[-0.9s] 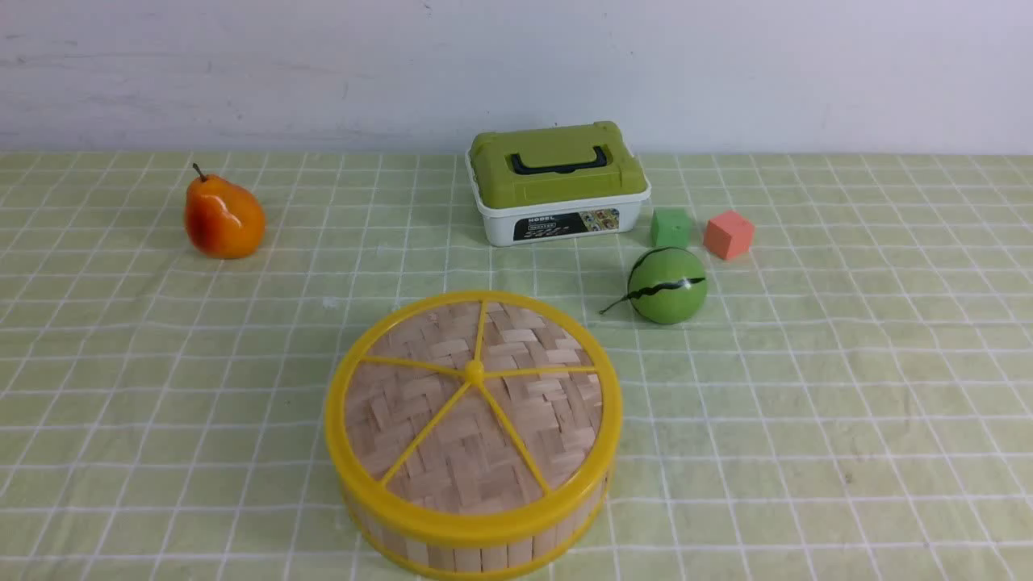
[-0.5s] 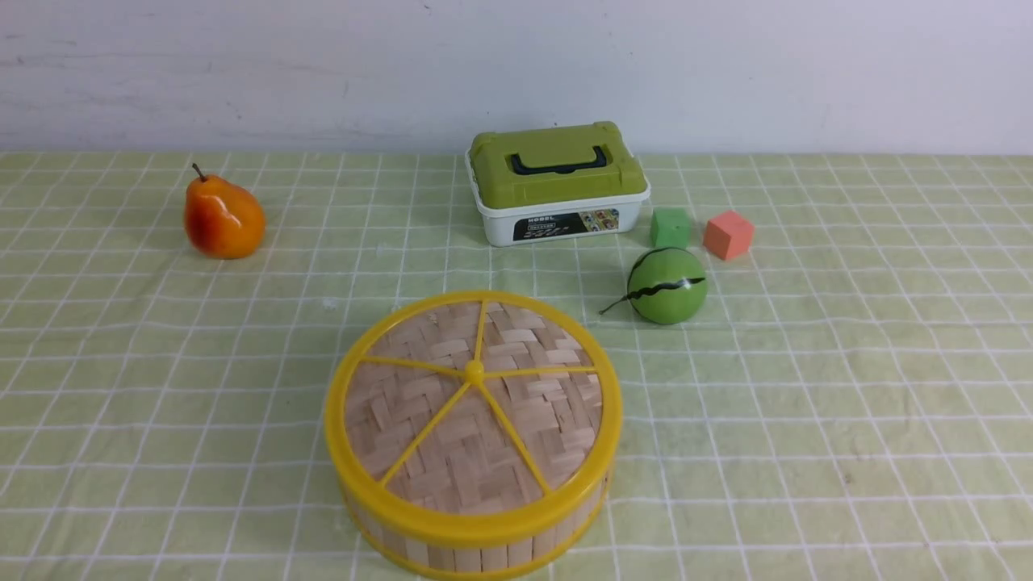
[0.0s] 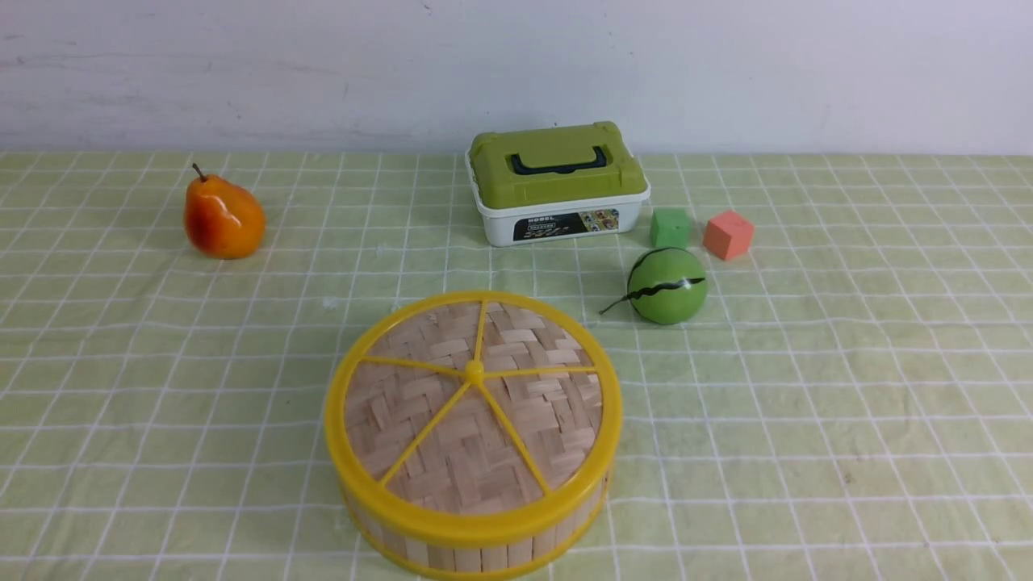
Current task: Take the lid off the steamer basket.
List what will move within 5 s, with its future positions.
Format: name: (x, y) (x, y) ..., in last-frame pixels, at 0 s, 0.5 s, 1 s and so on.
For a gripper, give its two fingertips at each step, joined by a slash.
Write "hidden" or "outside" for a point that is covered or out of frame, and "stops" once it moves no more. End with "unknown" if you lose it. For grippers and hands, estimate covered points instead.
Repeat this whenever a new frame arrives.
woven steamer lid with yellow rim: (473, 412) (473, 412) (473, 412) (473, 412) (473, 412) (473, 412) (473, 412) (592, 332) (711, 253) (796, 382) (805, 437)
robot's right gripper: outside outside outside outside outside (716, 360)/(719, 356) (468, 359)/(503, 321) (462, 384)/(476, 369) (603, 195)/(613, 187) (825, 362)/(836, 359) (796, 378)/(840, 369)

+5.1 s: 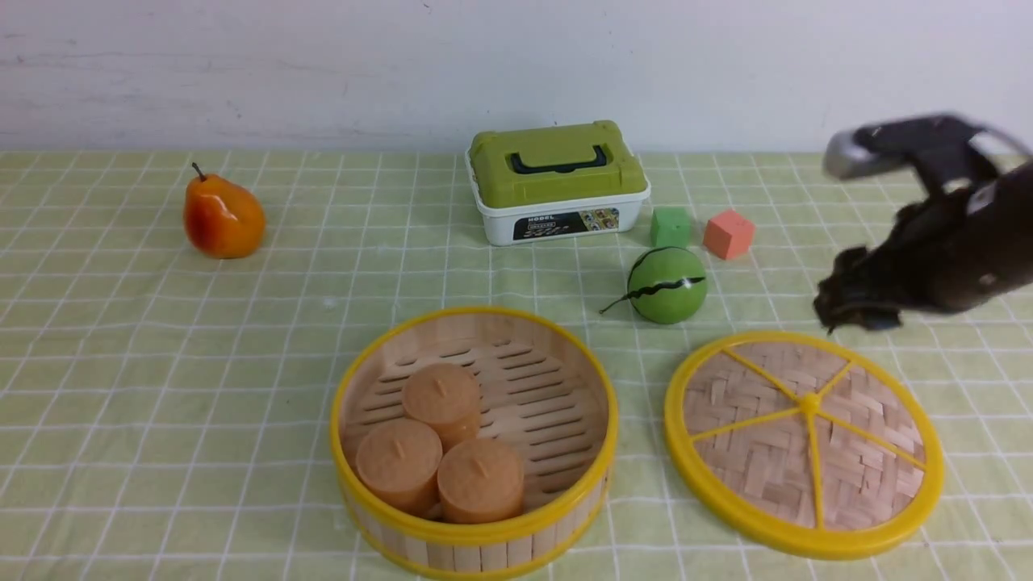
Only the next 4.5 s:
robot's right gripper: (821, 311)/(873, 300) outside outside outside outside outside stops

